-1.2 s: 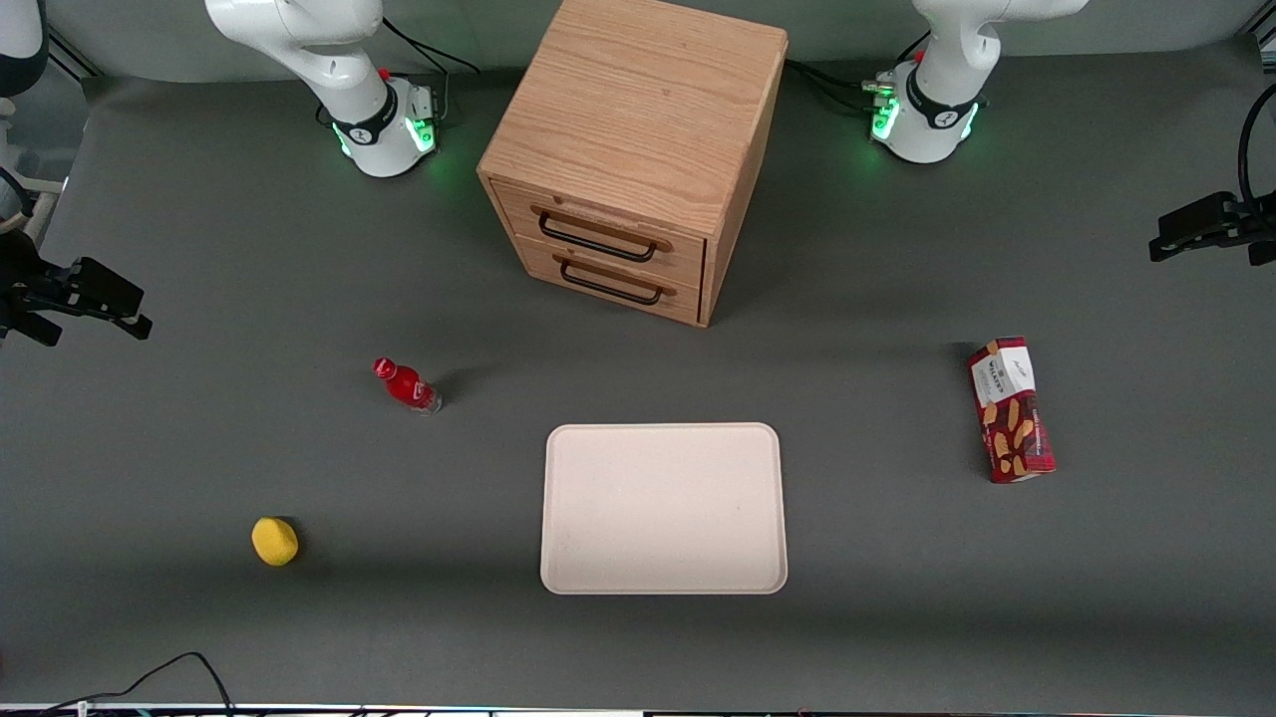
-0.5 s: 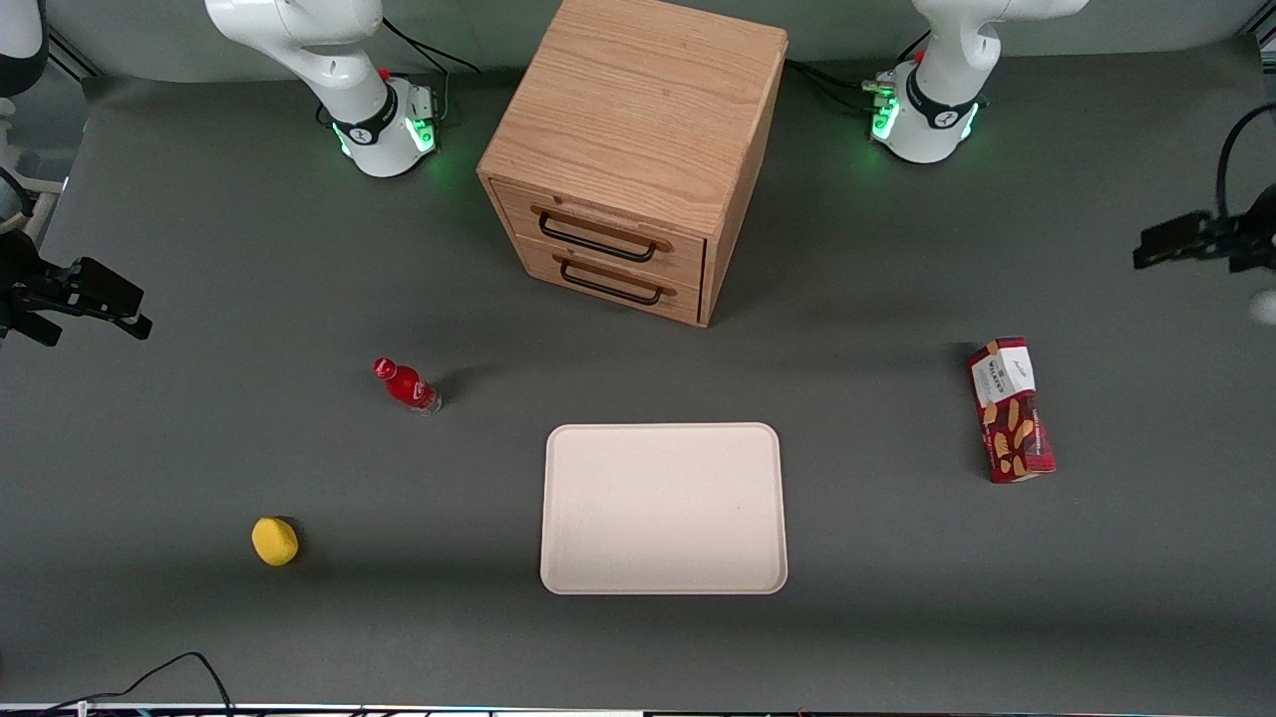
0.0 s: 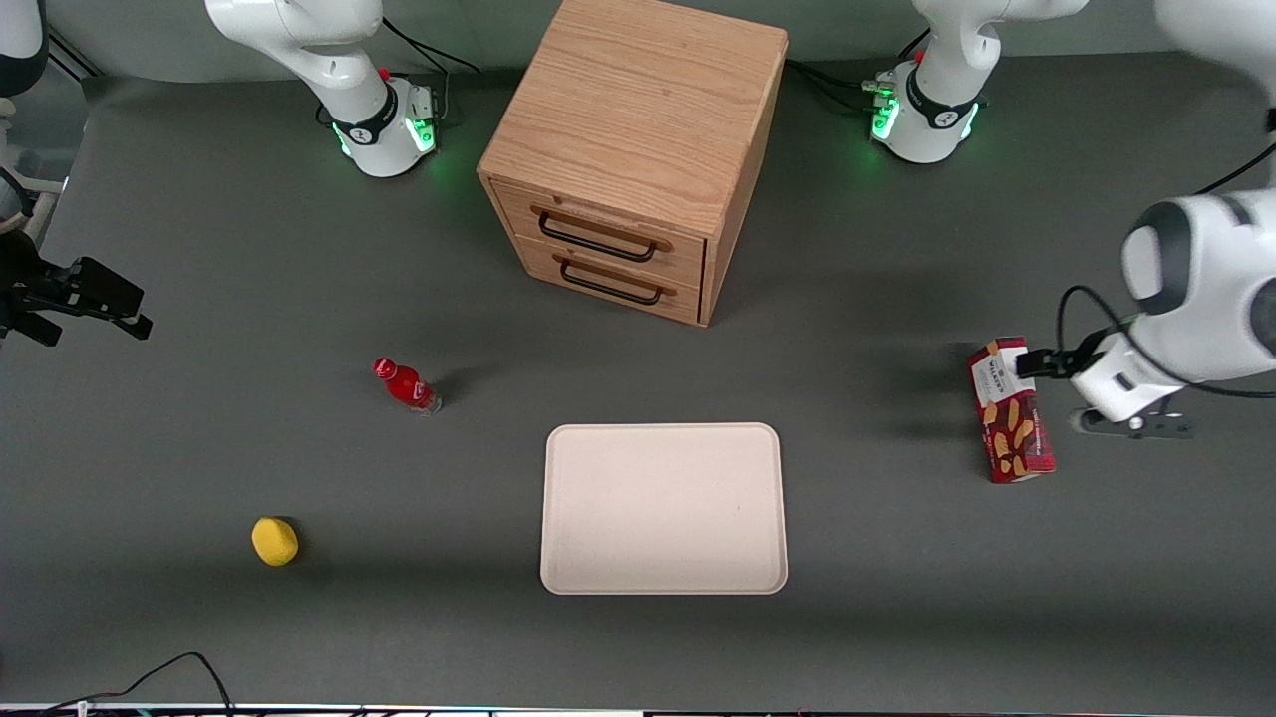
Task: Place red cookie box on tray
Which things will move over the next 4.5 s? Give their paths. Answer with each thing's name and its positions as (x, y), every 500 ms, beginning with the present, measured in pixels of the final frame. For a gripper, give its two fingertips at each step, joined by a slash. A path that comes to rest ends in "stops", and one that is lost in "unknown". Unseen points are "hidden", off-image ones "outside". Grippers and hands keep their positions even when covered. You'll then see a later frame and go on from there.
red cookie box: (1011, 410) (1012, 410) (1036, 408) (1123, 376) (1046, 355) (837, 421) (769, 479) stops
gripper: (1023, 371)/(1088, 375) (990, 392)/(1027, 396) (1005, 399)/(1021, 400) (1130, 353)/(1146, 354) (1023, 323)/(1039, 322) (803, 410)/(817, 408) (750, 470)/(762, 469) (748, 474)/(789, 472) (847, 417)/(919, 406) (1085, 268)/(1173, 268)

